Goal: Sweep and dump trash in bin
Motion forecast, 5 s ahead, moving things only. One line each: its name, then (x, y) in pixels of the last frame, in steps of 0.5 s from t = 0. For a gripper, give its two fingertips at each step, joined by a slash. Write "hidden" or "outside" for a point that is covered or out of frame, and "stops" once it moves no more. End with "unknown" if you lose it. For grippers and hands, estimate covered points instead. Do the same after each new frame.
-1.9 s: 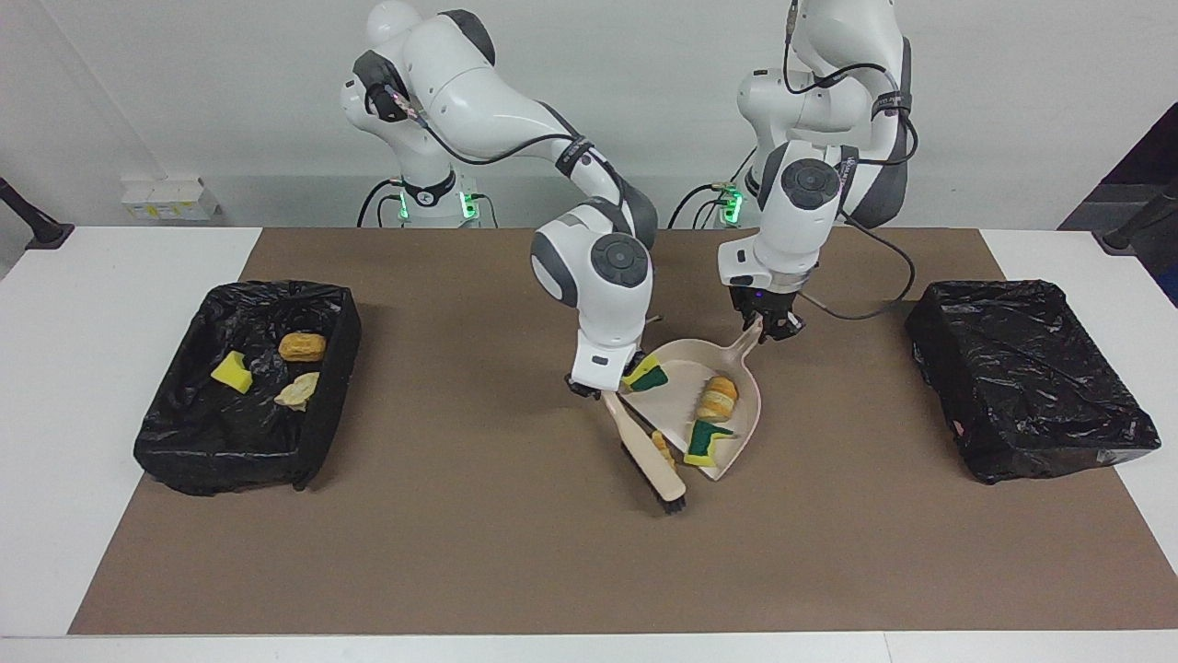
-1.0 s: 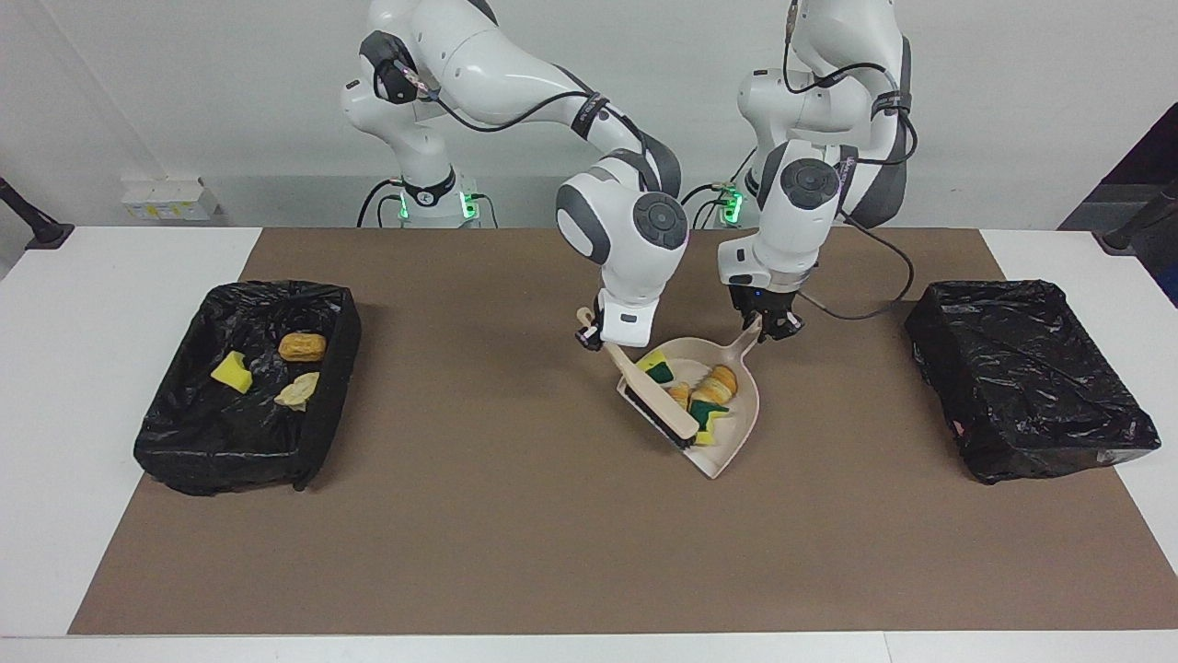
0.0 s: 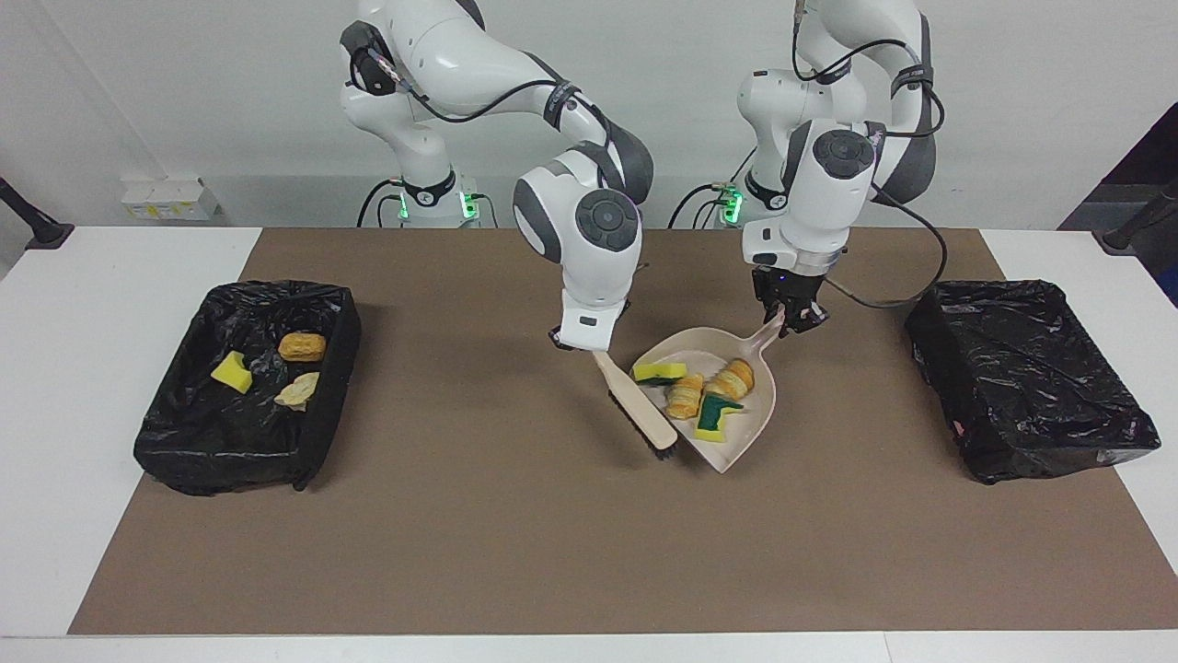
beige hand brush: (635, 400) (633, 398) (632, 368) (630, 319) (620, 302) (617, 308) (622, 308) stops
beige dustpan: (712, 389) (755, 358) (862, 318) (969, 302) (1044, 302) (1099, 308) (1110, 309) (1114, 305) (1110, 308) (1099, 318) (1000, 345)
yellow and green sponge: (659, 372) (704, 340) (805, 297) (908, 285) (978, 290) (1033, 300) (1033, 309) (1003, 330) stops
yellow and green sponge: (716, 416) (757, 386) (862, 347) (976, 329) (1055, 330) (1113, 339) (1103, 358) (1071, 402) (1064, 413) stops
striped bread roll: (729, 381) (772, 352) (875, 314) (980, 293) (1056, 291) (1115, 297) (1109, 313) (1052, 343) (1038, 350) stops
small pastry piece: (685, 396) (728, 364) (830, 324) (936, 310) (1011, 313) (1066, 322) (1052, 340) (1028, 376) (1023, 385) stops
robot's left gripper: (770, 324)/(783, 335) (817, 297)/(830, 310) (938, 254)/(953, 267) (1044, 225)/(1063, 236) (1133, 222)/(1156, 231) outside outside outside outside outside (1009, 272)/(1034, 281)
robot's right gripper: (581, 346)/(593, 339) (583, 344)/(595, 337) (609, 304)/(622, 303) (608, 257)/(621, 257) (612, 259)/(624, 260) (613, 263)/(625, 263) (614, 262)/(626, 262) (614, 262)/(626, 261) (612, 263)/(631, 262) (594, 264)/(635, 263) (506, 247)/(559, 250)

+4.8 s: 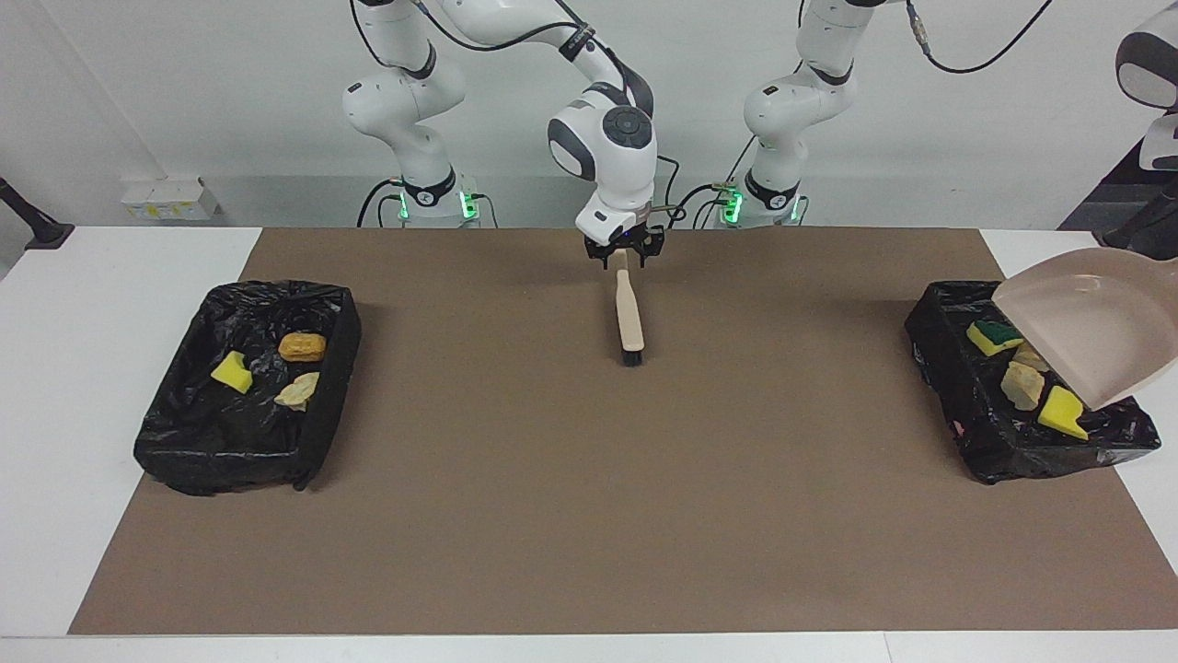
beige dustpan: (1095, 320) (809, 395) (698, 428) (658, 467) (649, 487) (643, 491) stops
robot's left gripper: (1087, 257)/(1112, 267) (838, 294)/(860, 299) (676, 342)/(695, 345) (649, 391)/(667, 394) (636, 402)/(654, 404) (633, 404)/(651, 406) (629, 404)/(673, 407) (693, 395)/(750, 393) (820, 334)/(884, 333) (853, 288)/(916, 285) (857, 244)/(918, 240)
robot's right gripper: (537, 247)/(588, 249) (422, 259)/(477, 262) (333, 280)/(393, 288) (312, 281)/(377, 292) (313, 280)/(378, 291) (312, 280)/(377, 291) (312, 279)/(377, 290) (316, 262)/(380, 273) stops

